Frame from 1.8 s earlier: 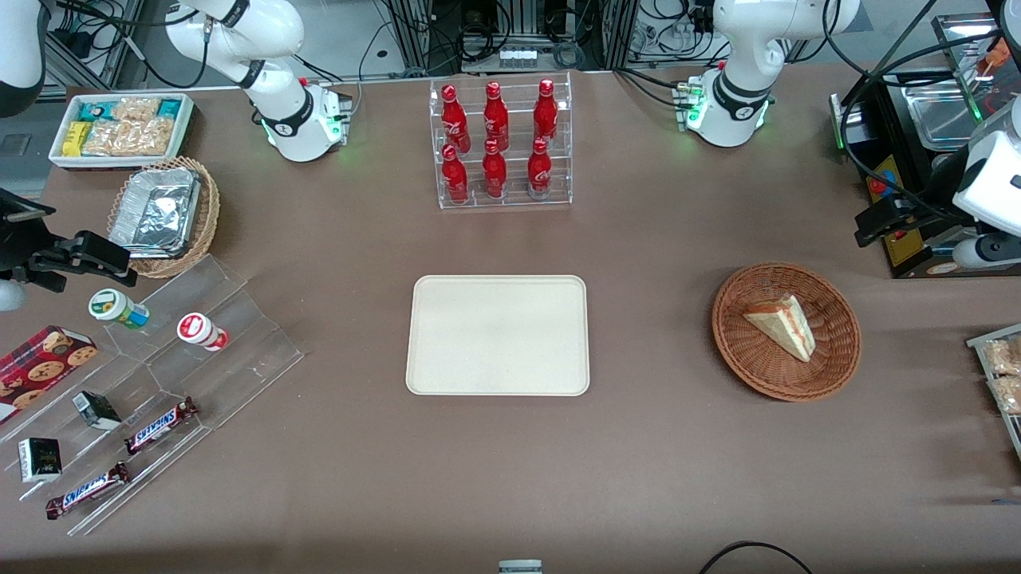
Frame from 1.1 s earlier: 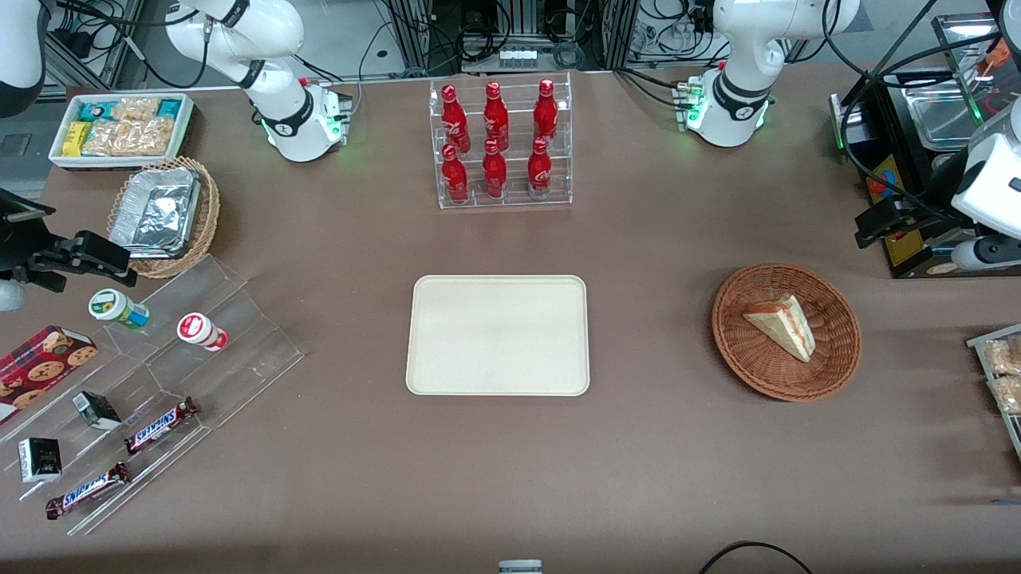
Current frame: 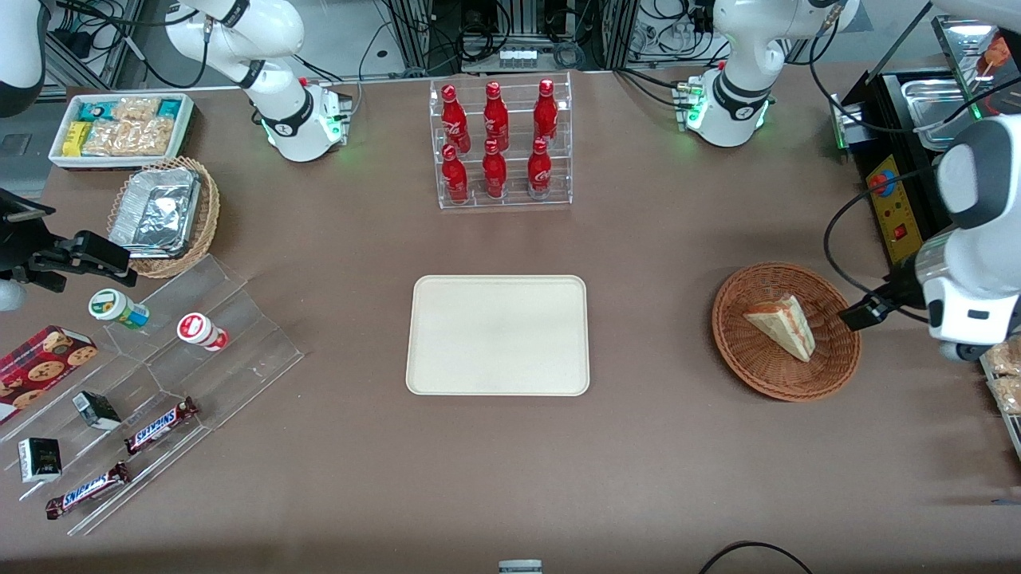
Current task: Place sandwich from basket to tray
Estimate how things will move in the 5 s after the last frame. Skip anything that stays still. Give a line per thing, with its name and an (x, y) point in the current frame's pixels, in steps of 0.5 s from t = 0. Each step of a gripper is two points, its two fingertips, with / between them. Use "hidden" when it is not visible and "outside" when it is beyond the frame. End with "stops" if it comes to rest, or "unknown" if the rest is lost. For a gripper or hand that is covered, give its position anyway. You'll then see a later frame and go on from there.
triangular sandwich: (783, 325) (783, 325) (783, 325) (783, 325) (783, 325) (782, 329) (779, 328) (739, 323) (655, 321) (588, 313) (566, 316)
gripper: (846, 316)/(887, 283) (813, 332)/(841, 296) (790, 325)/(814, 291) (792, 329)/(813, 295) (779, 335)/(799, 302) (771, 328)/(784, 309) (774, 325)/(783, 312) (728, 316)/(741, 304) (638, 308)/(654, 300) (578, 288)/(596, 284) (559, 294)/(577, 292)

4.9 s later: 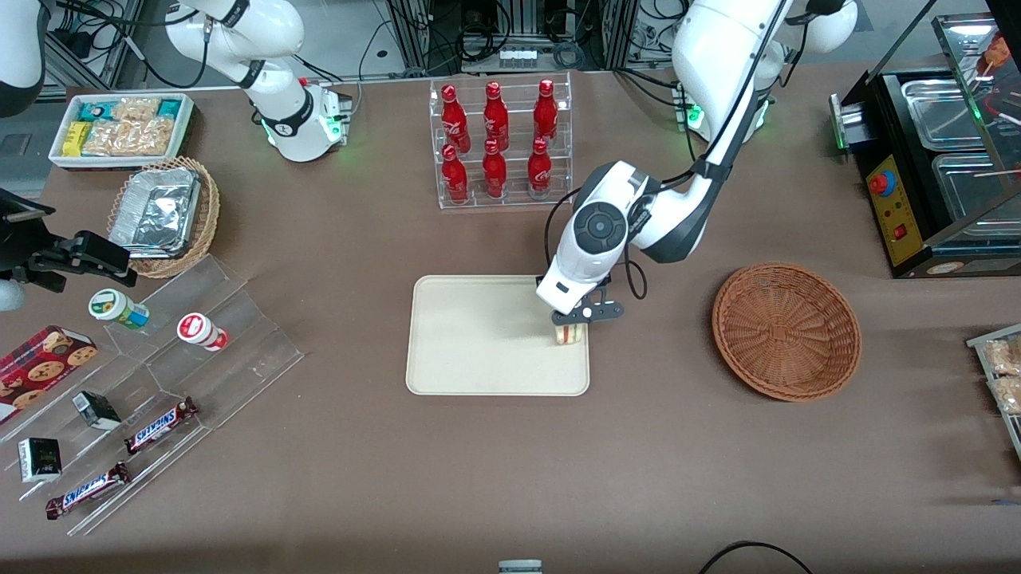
gripper: (559, 294)/(577, 291) (555, 302)/(572, 301) (551, 310)/(570, 309) (549, 315)/(572, 314) (538, 317)/(579, 315) (578, 313)/(626, 306) (661, 332)/(713, 322) (789, 306)/(849, 297) (826, 301)/(888, 292) (846, 279)/(911, 271) (860, 242)/(926, 235)

